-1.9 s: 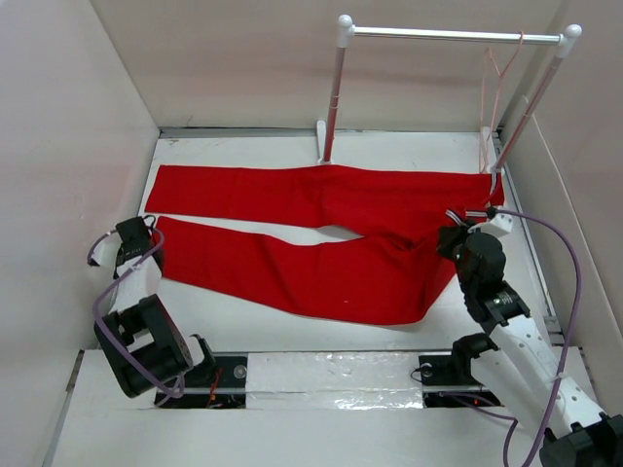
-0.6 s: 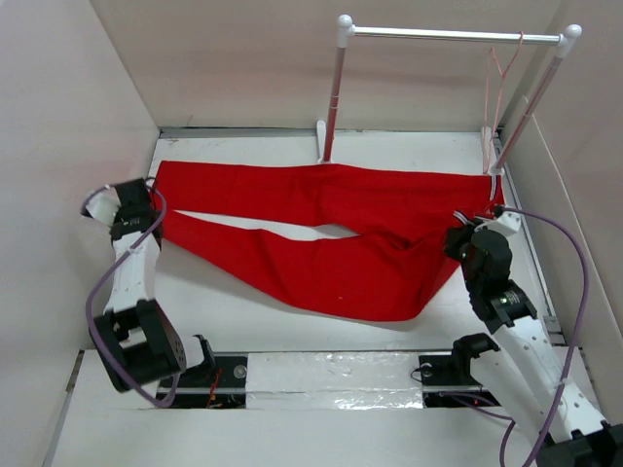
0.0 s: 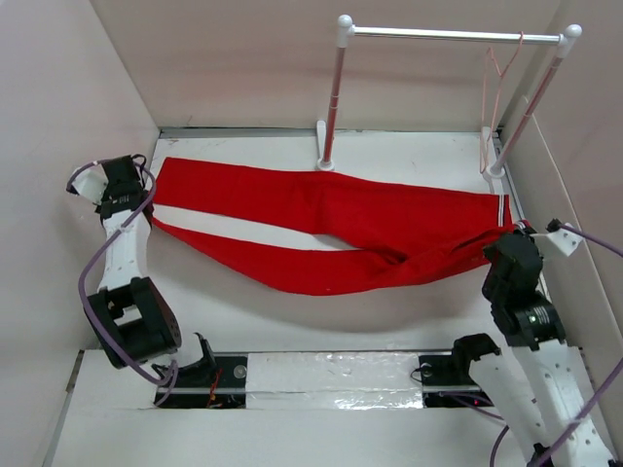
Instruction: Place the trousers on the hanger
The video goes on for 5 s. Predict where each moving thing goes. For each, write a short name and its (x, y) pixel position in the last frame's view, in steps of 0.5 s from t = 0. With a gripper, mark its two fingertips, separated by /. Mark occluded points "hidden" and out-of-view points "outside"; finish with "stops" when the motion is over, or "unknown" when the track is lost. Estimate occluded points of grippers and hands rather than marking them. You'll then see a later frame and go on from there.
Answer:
red trousers: (337, 229) (355, 213) (356, 210) stops
robot's left gripper: (130, 207)/(131, 205) (133, 177)/(134, 175) (137, 169)/(139, 167) (148, 164)/(149, 162) (160, 149)/(164, 146) (155, 157)/(172, 143) (154, 178)/(166, 168) (165, 201)/(178, 185) (168, 206)/(178, 191) (173, 198)/(174, 196) (167, 193)/(168, 191)
robot's right gripper: (508, 233)/(508, 233) (533, 219)/(533, 219) (525, 193)/(525, 193) (516, 188)/(516, 188) (507, 180)/(511, 187) (510, 160)/(525, 184) (472, 175)/(472, 175) (421, 179)/(427, 182) (409, 184)/(416, 186) (426, 183)/(435, 187) (481, 225)/(491, 247)

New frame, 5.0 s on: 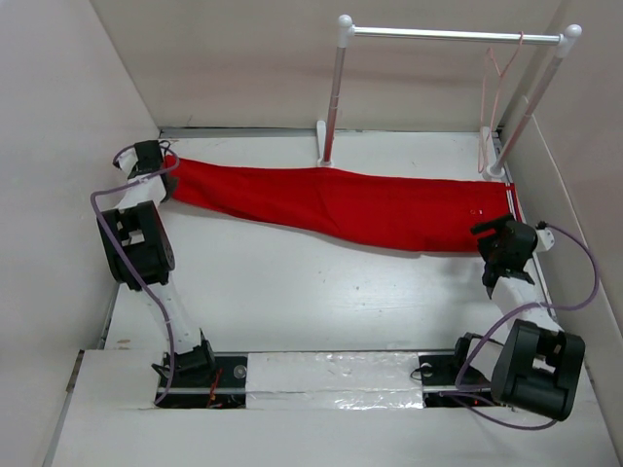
red trousers: (354, 205) (354, 209) (354, 226) (345, 236) (341, 240) (329, 239) (310, 236) (323, 222) (352, 213) (333, 218) (322, 222)
robot's left gripper: (167, 194)/(169, 193) (165, 205)/(166, 203) (150, 226)/(152, 224) (152, 222)/(157, 214) (267, 194)/(269, 192) (314, 245)/(316, 245) (308, 258)/(310, 258) (325, 257)/(327, 257) (364, 265)/(366, 265) (350, 264)/(362, 264) (263, 217)/(275, 212)
robot's right gripper: (479, 224)/(490, 246) (489, 243)/(492, 255) (510, 244)/(510, 244) (511, 250)/(518, 280) (508, 253)/(511, 276) (502, 232)/(502, 232) (404, 220)/(404, 220) (430, 147)/(430, 147) (471, 123)/(471, 123) (403, 131)/(403, 131) (328, 136)/(328, 136)

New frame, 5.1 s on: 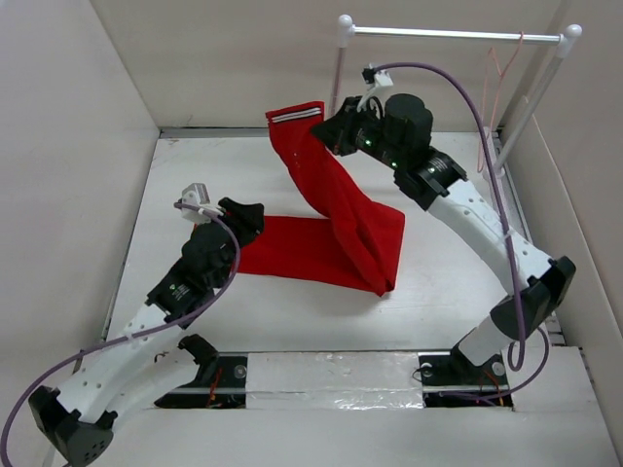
red trousers: (320, 223) (283, 245) stops
pink wire hanger: (494, 100) (494, 100) (494, 100) (494, 100) (494, 100) (494, 100) (495, 100) (505, 95) (498, 113) (427, 173) (402, 197)
robot's left gripper: (249, 212)/(260, 206) (194, 209)/(204, 200) (221, 210)/(232, 202) (266, 229)/(273, 225) (274, 222)/(276, 221) (306, 220)/(308, 220) (310, 222)/(314, 222) (307, 224)/(321, 224) (315, 223)/(327, 224) (363, 187)/(375, 189) (399, 172)/(412, 177)
robot's right gripper: (313, 128)/(313, 128) (196, 218)/(214, 206) (261, 214)/(270, 209) (354, 263)/(354, 263) (377, 265)/(377, 265) (479, 136)/(506, 148) (484, 138)/(502, 145) (490, 133)/(490, 133) (479, 152)/(479, 152) (421, 213)/(421, 213) (405, 230)/(405, 230)

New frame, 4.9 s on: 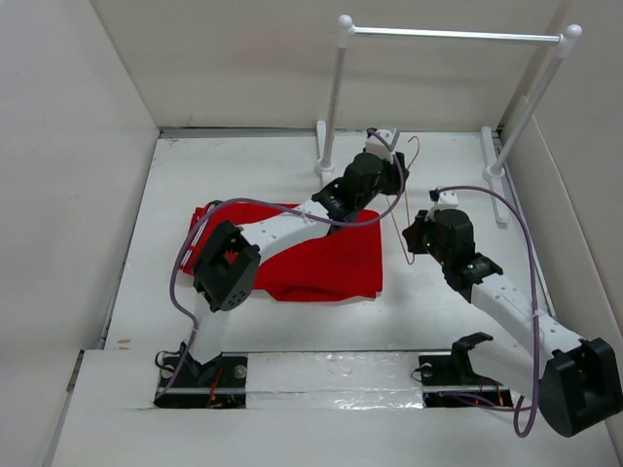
red trousers: (285, 249) (285, 249) (285, 249) (285, 249) (285, 249) (285, 249) (285, 249) (284, 248) (293, 249) (310, 250) (322, 251)
pink wire hanger: (403, 197) (400, 197) (398, 198) (398, 205) (389, 224) (387, 245) (383, 248) (381, 246) (371, 245) (346, 244) (328, 247)
robot's left gripper: (394, 169)/(408, 173) (406, 172)/(418, 176) (397, 173)/(411, 178) (405, 169)/(409, 170) (393, 191)/(396, 192) (382, 217)/(385, 217) (369, 220)/(372, 220) (368, 220)/(370, 219) (360, 221)/(363, 220) (335, 217)/(337, 217) (310, 221)/(312, 220)
robot's right gripper: (405, 230)/(405, 230) (406, 229)/(406, 229) (405, 231)/(405, 231) (405, 234)/(405, 234) (399, 235)/(427, 235) (404, 242)/(404, 242) (376, 255)/(389, 254) (369, 255)/(380, 255) (379, 249)/(379, 249) (400, 244)/(400, 244) (418, 244)/(418, 244)

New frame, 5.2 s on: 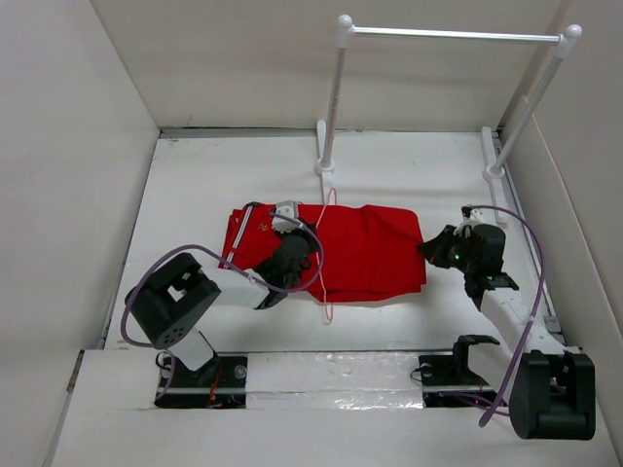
red trousers: (325, 251) (326, 250) (326, 249) (326, 244) (327, 240) (330, 232) (353, 221) (381, 179) (419, 163) (455, 150) (462, 152)
pink wire hanger: (323, 249) (320, 258) (325, 256) (327, 247) (329, 238) (335, 224) (364, 204) (410, 152) (441, 123) (469, 98) (477, 98)
robot's left gripper: (311, 223)/(314, 223) (314, 229)/(316, 229) (320, 224)/(323, 224) (323, 212)/(326, 212) (325, 208)/(328, 208) (334, 178)/(348, 178) (333, 156)/(356, 158) (309, 170)/(328, 170) (309, 202)/(327, 202) (305, 216)/(323, 217) (306, 216)/(324, 217)
robot's right gripper: (418, 245)/(418, 245) (419, 243)/(419, 243) (399, 228)/(405, 227) (329, 263)/(343, 259) (317, 252)/(318, 252) (321, 238)/(321, 238) (350, 216)/(350, 216) (397, 155)/(397, 155) (444, 111)/(444, 111) (459, 94)/(459, 94) (461, 95)/(461, 95)

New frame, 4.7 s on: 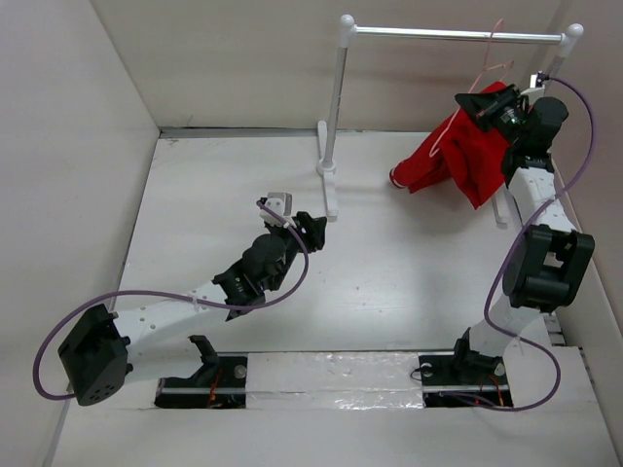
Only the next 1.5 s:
robot's right gripper: (457, 96)/(457, 96) (459, 96)/(461, 102) (465, 93)/(473, 107) (467, 131)/(484, 142)

